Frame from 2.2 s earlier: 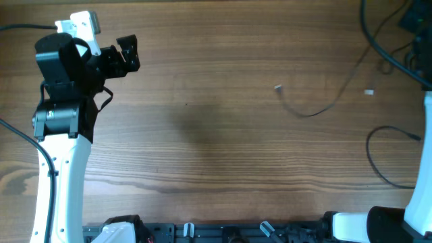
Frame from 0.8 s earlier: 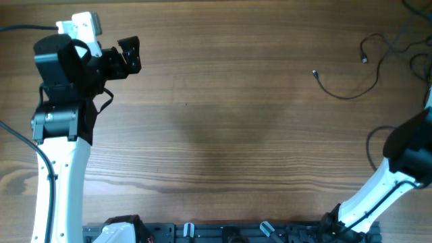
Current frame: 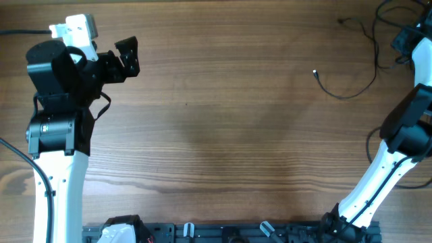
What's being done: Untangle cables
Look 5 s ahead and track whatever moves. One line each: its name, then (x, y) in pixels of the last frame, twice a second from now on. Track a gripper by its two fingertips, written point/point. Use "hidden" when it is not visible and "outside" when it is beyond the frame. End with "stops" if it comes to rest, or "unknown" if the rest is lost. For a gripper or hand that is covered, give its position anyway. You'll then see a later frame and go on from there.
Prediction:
robot's left gripper: (97, 43)/(135, 40) (98, 45)/(136, 43) (98, 46)/(136, 43) (99, 47)/(137, 46) (99, 49)/(138, 50) (100, 50)/(139, 52) (99, 50)/(139, 52) (98, 50)/(138, 52) stops
robot's right gripper: (411, 44)/(411, 44) (410, 44)/(420, 49) (394, 27)/(423, 44) (331, 38)/(344, 41) (314, 60)/(315, 60) (318, 62)/(319, 62) (315, 61)/(318, 62) (312, 61)/(315, 61) (311, 14)/(326, 14) (339, 24)/(360, 26) outside

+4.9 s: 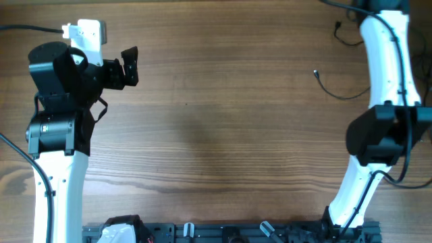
robot's right gripper: outside outside (337, 26)/(374, 33) (314, 65)/(346, 71) (316, 73)/(330, 76) (314, 80)/(319, 80) (314, 77)/(315, 77) (312, 80)/(312, 80) (317, 78)/(317, 78) (316, 82)/(316, 82) (319, 81)/(319, 81)

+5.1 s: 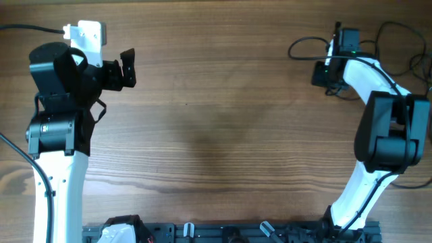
thin black USB cable: (377, 55) (388, 58) (393, 59) stops
robot's left gripper: (91, 46)/(133, 51) (87, 46)/(131, 52) (87, 46)/(131, 52) (88, 46)/(131, 52) (87, 44)/(130, 50) (89, 41)/(132, 46) (112, 42)/(150, 46) (122, 43)/(159, 47) (118, 43)/(155, 46) stops
robot's right gripper: (324, 80)/(324, 80) (362, 87)/(362, 87) (391, 102)/(391, 102) (359, 92)/(359, 92) (333, 56)/(338, 58) (304, 43)/(333, 46) (275, 50)/(308, 49) (278, 45)/(312, 44) stops

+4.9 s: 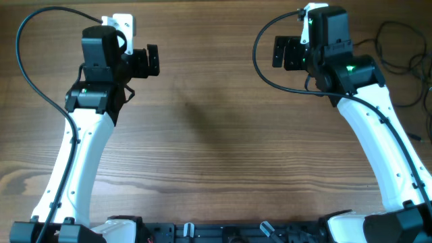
robot's left gripper: (118, 46)/(155, 48) (118, 46)/(155, 48) (117, 46)/(155, 48) (118, 50)/(156, 52) (118, 81)/(154, 79) (111, 108)/(147, 104) (109, 117)/(145, 114) (110, 123)/(145, 120) (109, 126)/(144, 123) (112, 125)/(145, 122) (117, 129)/(148, 125)

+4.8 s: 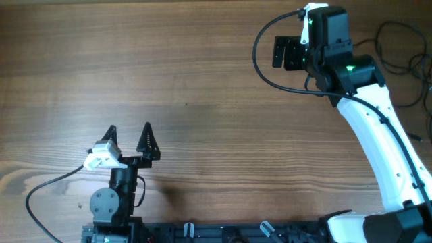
robot's right gripper: (276, 45)/(314, 44) (276, 45)/(314, 44) (276, 45)/(314, 44) (276, 45)/(314, 44) (276, 45)/(314, 44) (276, 45)/(314, 44) (276, 45)/(314, 44) (276, 45)/(314, 44) (295, 36)/(340, 30) (318, 96)/(361, 93) (316, 117)/(357, 112)

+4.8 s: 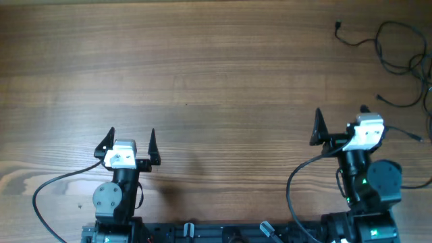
robot's right gripper: (318, 110)/(360, 107) (313, 122)/(354, 116) (310, 126)/(350, 120) (308, 128)/(345, 124) stops

